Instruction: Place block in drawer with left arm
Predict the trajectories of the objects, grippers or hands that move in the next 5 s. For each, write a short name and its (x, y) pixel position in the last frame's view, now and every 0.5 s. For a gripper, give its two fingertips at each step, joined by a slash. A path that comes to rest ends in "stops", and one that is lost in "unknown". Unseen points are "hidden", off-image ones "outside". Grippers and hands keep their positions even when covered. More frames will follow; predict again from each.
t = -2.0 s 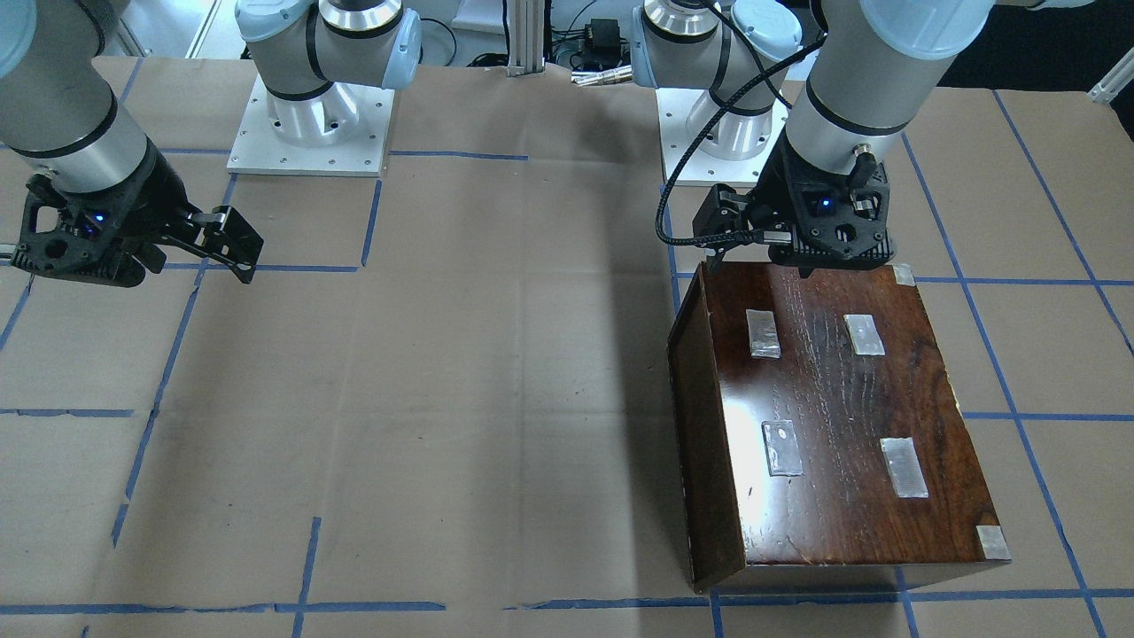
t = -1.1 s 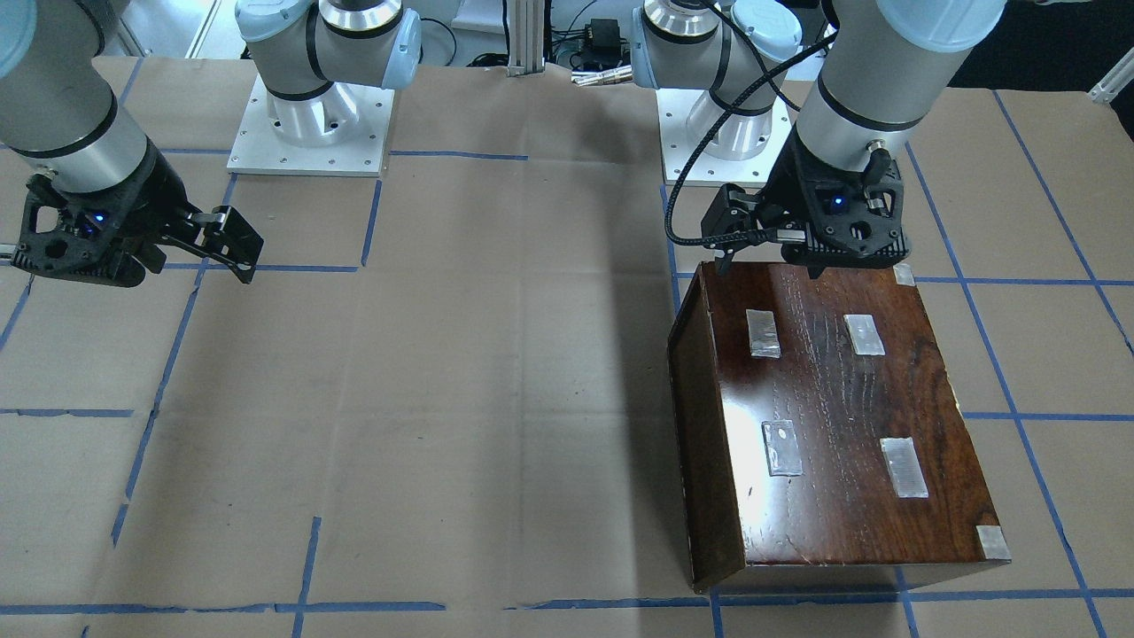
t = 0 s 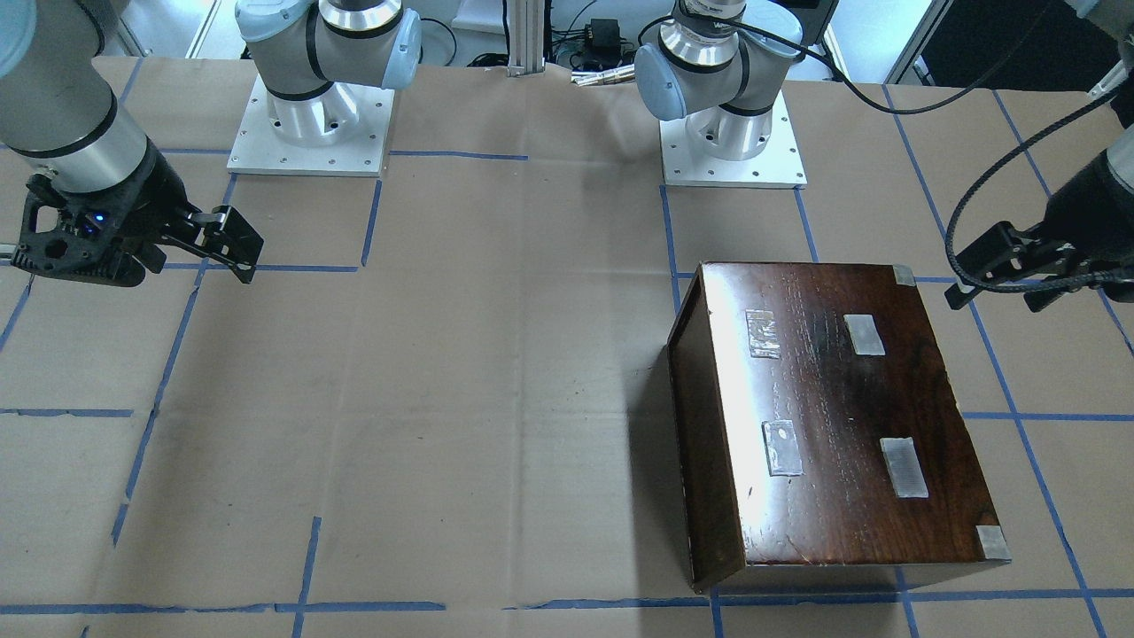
robot's left gripper: (1025, 305)/(952, 303) (1070, 325)/(1005, 319) (1068, 348)/(1012, 339) (1051, 366)/(1001, 356) (1016, 392)/(966, 380) (1004, 404)/(956, 391) (996, 418)/(948, 406) (988, 430)/(941, 418) (991, 433)/(943, 422) (1009, 432)/(960, 422) (1023, 433)/(971, 423)

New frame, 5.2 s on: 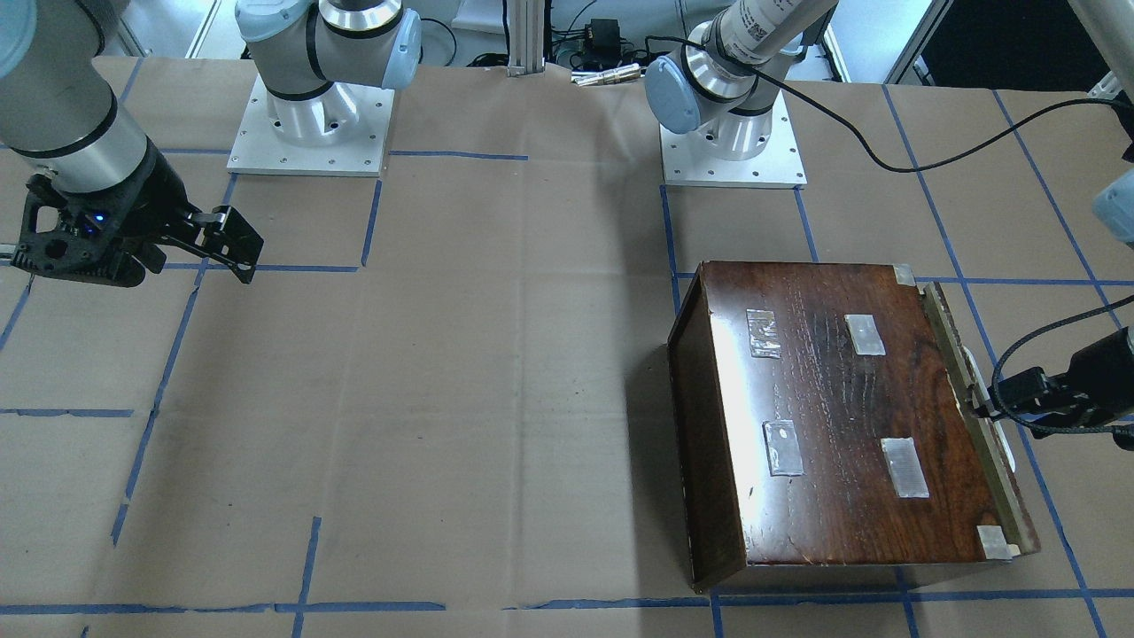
light wooden drawer: (881, 422) (900, 422) (917, 422) (931, 422) (945, 422) (953, 422) stops
robot's left gripper: (1029, 433)/(976, 422) (1050, 427)/(997, 417) (1067, 425)/(1011, 415) (1088, 419)/(1032, 411) (1105, 416)/(1046, 408) (1126, 410)/(1066, 404) outside/(1130, 408) outside outside outside outside

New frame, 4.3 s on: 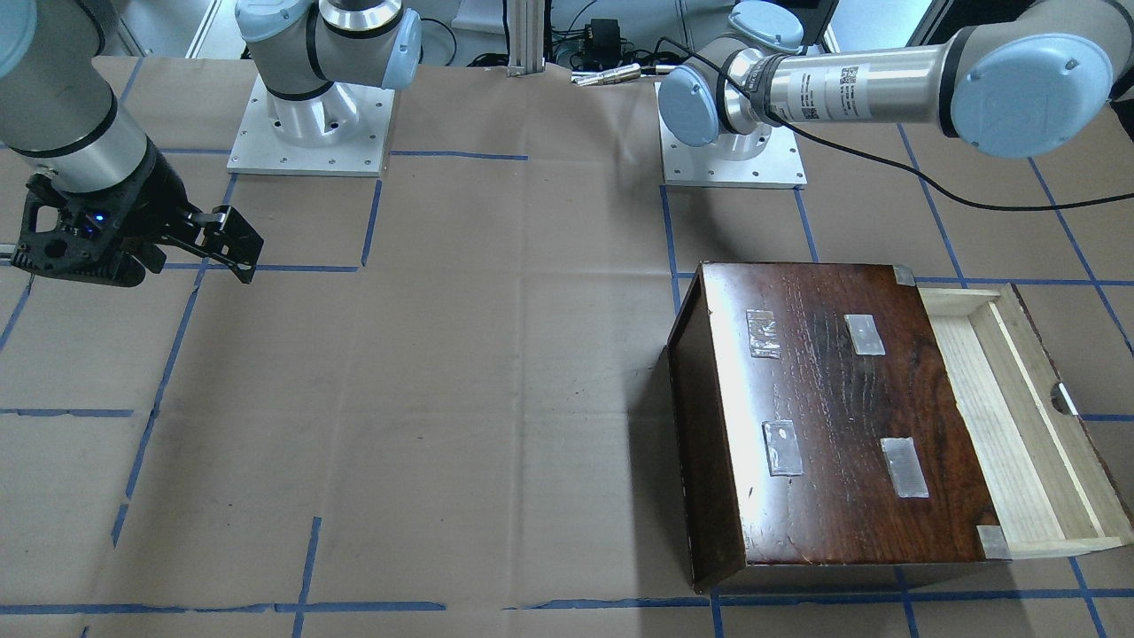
yellow block: hidden hidden hidden hidden hidden hidden hidden hidden (1132, 388) (1100, 391) (1047, 395)
robot's left gripper: outside outside outside outside outside outside outside outside outside (1106, 378)/(1066, 377) (1033, 381)/(992, 380)

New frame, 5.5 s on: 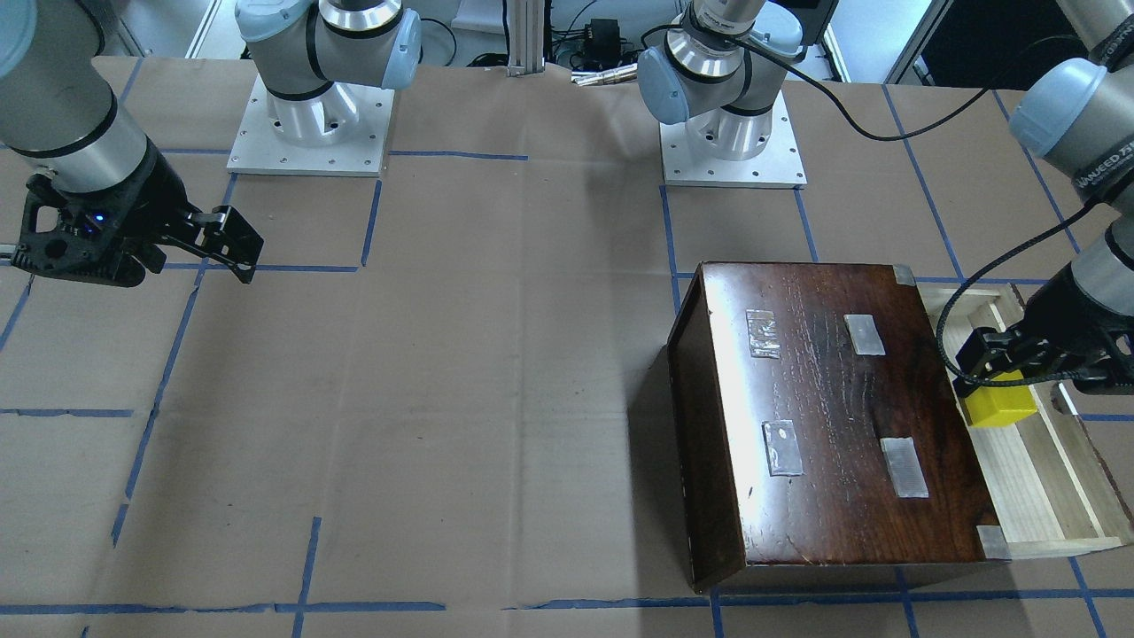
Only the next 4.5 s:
robot's left gripper: (999, 391)/(960, 391) (1013, 394)/(957, 393) (1050, 375)/(976, 375) (1033, 315)/(960, 320) (931, 285)/(859, 292) (824, 262)/(747, 267) (791, 253)/(713, 253) (794, 247)/(716, 243) stops

